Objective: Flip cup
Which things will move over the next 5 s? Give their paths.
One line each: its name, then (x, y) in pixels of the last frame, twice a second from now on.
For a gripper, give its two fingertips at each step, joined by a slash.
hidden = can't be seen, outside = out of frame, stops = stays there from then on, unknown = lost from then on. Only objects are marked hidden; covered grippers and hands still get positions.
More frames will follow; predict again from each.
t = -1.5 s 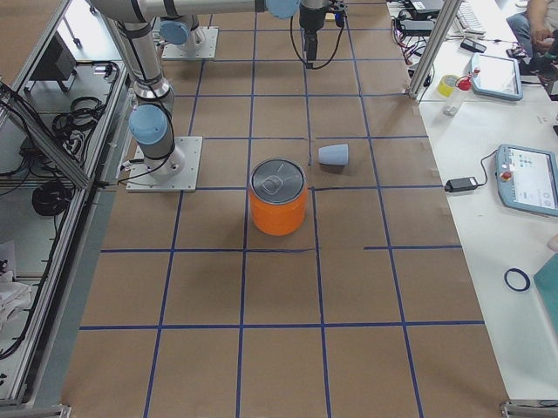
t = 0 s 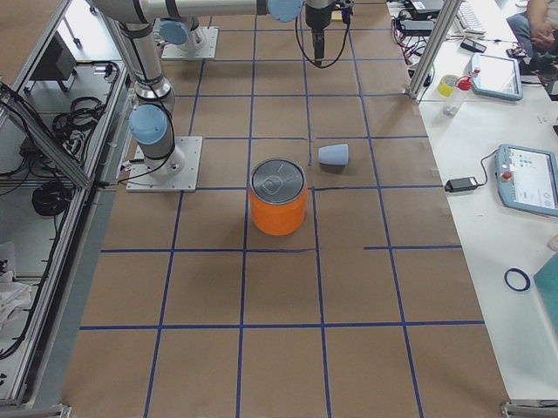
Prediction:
light blue cup: (334, 155) (334, 155) (334, 155) (334, 155) (334, 155) (334, 155) (334, 155) (334, 154) (333, 151) (333, 148) (330, 142)
robot's right gripper: (316, 48)/(318, 66) (336, 89)/(336, 106) (345, 128)/(347, 145) (342, 140)/(344, 157) (341, 145)/(343, 162) (337, 148)/(339, 165) (340, 148)/(342, 165) (338, 150)/(340, 167) (336, 154)/(337, 167) (335, 158)/(336, 163) (335, 142)/(338, 146)

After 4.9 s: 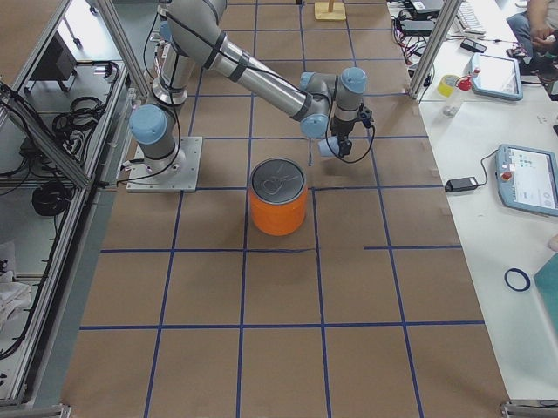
light blue cup: (332, 146) (325, 128) (317, 110) (312, 95) (313, 90) (314, 85) (315, 78) (314, 76) stops
robot's right gripper: (335, 148)/(338, 152) (331, 125)/(335, 129) (320, 103)/(325, 106) (309, 98)/(314, 100) (309, 94)/(315, 95) (309, 87)/(315, 87) (312, 81)/(318, 80) (309, 78)/(315, 78) stops

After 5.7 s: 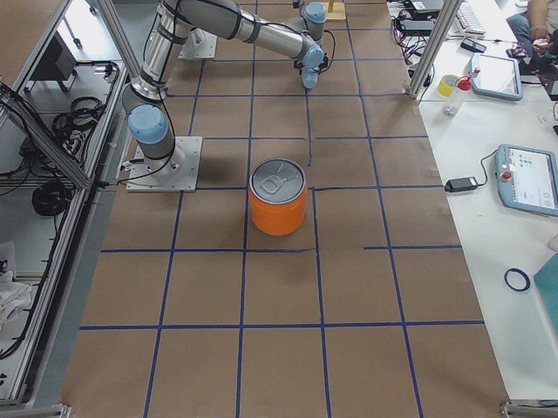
robot's left gripper: outside/(296, 10) outside/(295, 11) outside/(296, 11) outside/(296, 11) outside/(296, 11) (297, 0)/(295, 11) (297, 1)/(295, 12) (298, 2)/(295, 13) (304, 9)/(300, 17) (315, 32)/(311, 37) (314, 47)/(310, 51)
robot's right gripper: (303, 76)/(313, 76) (298, 72)/(317, 72) (301, 70)/(320, 70) (308, 66)/(328, 68) (312, 59)/(333, 65) (310, 53)/(331, 62) (303, 42)/(317, 56) (311, 38)/(314, 55) (319, 39)/(321, 56) stops

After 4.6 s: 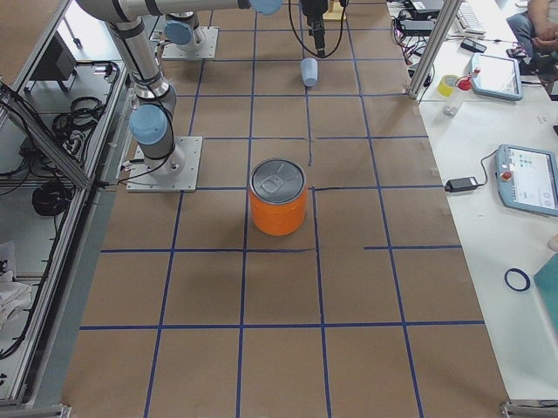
light blue cup: (310, 71) (310, 71) (310, 71) (311, 71) (312, 69) (315, 65) (321, 43) (328, 21) (333, 12) (336, 18) (336, 24)
robot's left gripper: (315, 36)/(311, 41) (313, 49)/(310, 53) (310, 62)/(307, 64) (308, 68)/(307, 69) (312, 68)/(312, 68) (315, 63)/(315, 63) (321, 46)/(321, 46) (329, 16)/(329, 16) (331, 11)/(331, 11) (334, 20)/(334, 21) (335, 28)/(335, 28)

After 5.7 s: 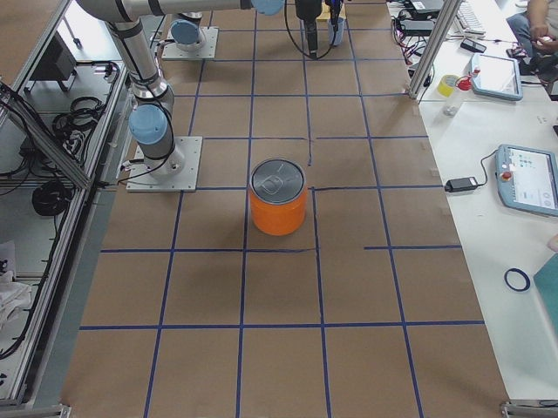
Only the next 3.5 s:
robot's left gripper: (335, 32)/(335, 33) (337, 28)/(336, 34) (339, 7)/(338, 16) outside outside outside outside outside

